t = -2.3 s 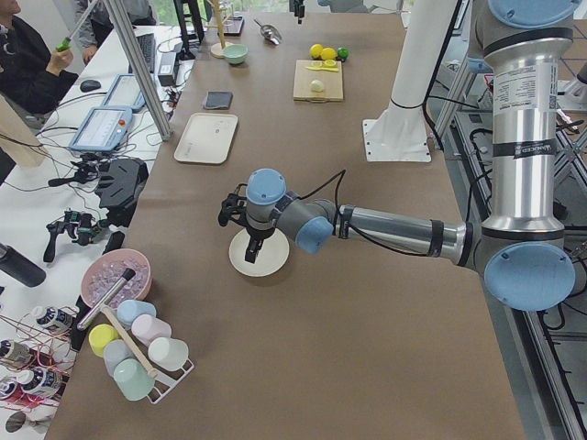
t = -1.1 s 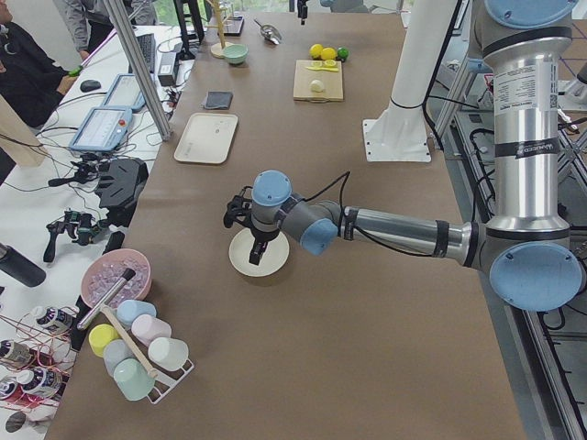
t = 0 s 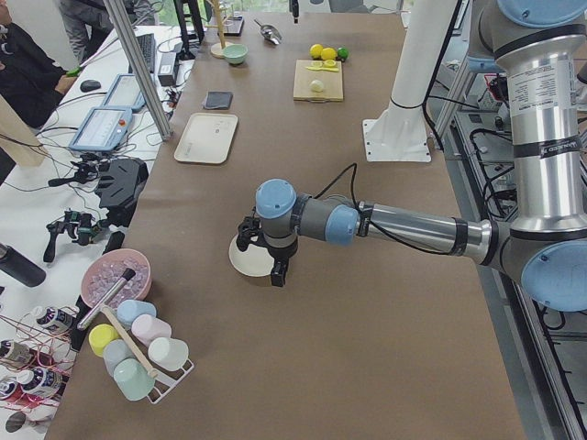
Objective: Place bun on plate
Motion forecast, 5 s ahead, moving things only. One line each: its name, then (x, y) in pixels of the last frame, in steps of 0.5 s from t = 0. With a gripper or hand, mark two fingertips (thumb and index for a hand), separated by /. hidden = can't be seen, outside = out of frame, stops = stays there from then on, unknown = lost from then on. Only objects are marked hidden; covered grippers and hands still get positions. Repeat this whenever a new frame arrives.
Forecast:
robot's left gripper: (281, 282)/(289, 254) (282, 291)/(289, 262) (281, 294)/(288, 265) (282, 306)/(286, 276) (281, 312)/(285, 280) (281, 312)/(284, 281) (280, 311)/(283, 280) (278, 309)/(282, 278) (277, 309)/(281, 278) (275, 308)/(280, 277) (256, 303)/(261, 273)

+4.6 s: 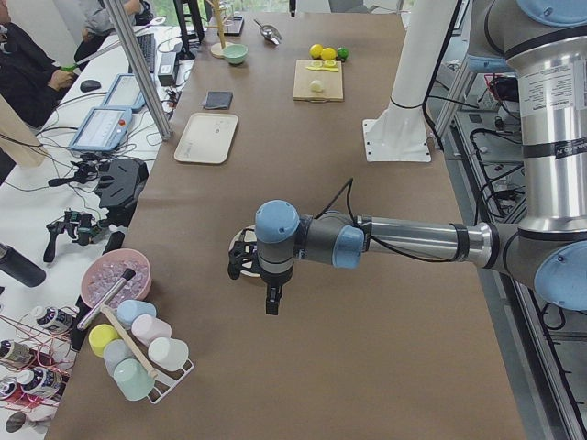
cream round plate: (259, 251) (259, 251) (259, 251) (259, 251) (258, 242) (256, 227) (261, 179) (273, 133) (285, 125) (291, 130) (296, 132)
seated person's hand: (66, 71)/(73, 73) (66, 71)/(73, 73) (66, 71)/(73, 72) (66, 71)/(73, 72) (64, 70)/(73, 72) (61, 69)/(71, 72) (58, 66)/(70, 72) stops
robot's left gripper: (273, 309)/(278, 277) (253, 300)/(258, 270) (251, 284)/(254, 259) (253, 290)/(257, 268) (256, 283)/(257, 276) (254, 265)/(254, 263) (259, 195)/(259, 194) (277, 146)/(277, 145) (289, 143)/(289, 142) (297, 146)/(297, 145) (300, 147)/(300, 147)
robot's right gripper: (292, 12)/(290, 4) (292, 13)/(290, 4) (292, 13)/(291, 5) (292, 13)/(291, 5) (292, 13)/(291, 5) (291, 12)/(289, 5) (288, 18)/(288, 11) (295, 39)/(297, 32) (302, 61)/(306, 54) (307, 73)/(312, 66) (312, 83)/(317, 74)

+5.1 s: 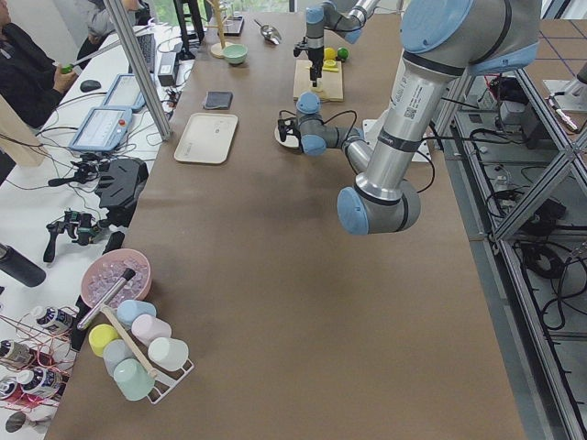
pale round bun: (317, 86) (317, 86) (317, 86) (311, 89) (305, 93) (302, 94) hidden hidden hidden hidden hidden
robot's left gripper: (301, 149)/(301, 148) (302, 151)/(302, 150) (302, 151)/(301, 149) (302, 149)/(299, 131) (297, 151)/(295, 131) (294, 171)/(293, 151) (293, 175)/(293, 154) (293, 172)/(293, 151) (293, 171)/(293, 150) (289, 173)/(289, 152) (278, 210)/(281, 187)
robot's right gripper: (313, 84)/(318, 75) (315, 87)/(318, 79) (315, 87)/(318, 82) (313, 85)/(314, 84) (306, 88)/(307, 87) (300, 108)/(300, 106) (297, 126)/(297, 124) (301, 131)/(301, 128) (302, 133)/(302, 128) (299, 119)/(298, 107) (288, 74)/(286, 63)

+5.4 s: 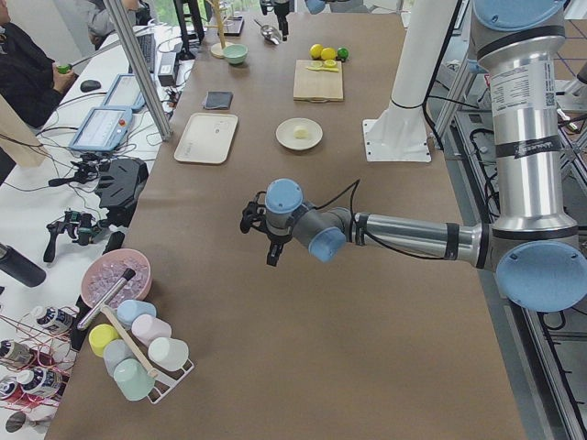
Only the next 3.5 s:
robot's left gripper: (274, 266)/(283, 240) (277, 299)/(285, 270) (275, 291)/(281, 261) (279, 314)/(286, 285) (287, 313)/(291, 282) stops
robot's right gripper: (284, 34)/(280, 23) (291, 13)/(287, 4) (292, 9)/(288, 0) stops

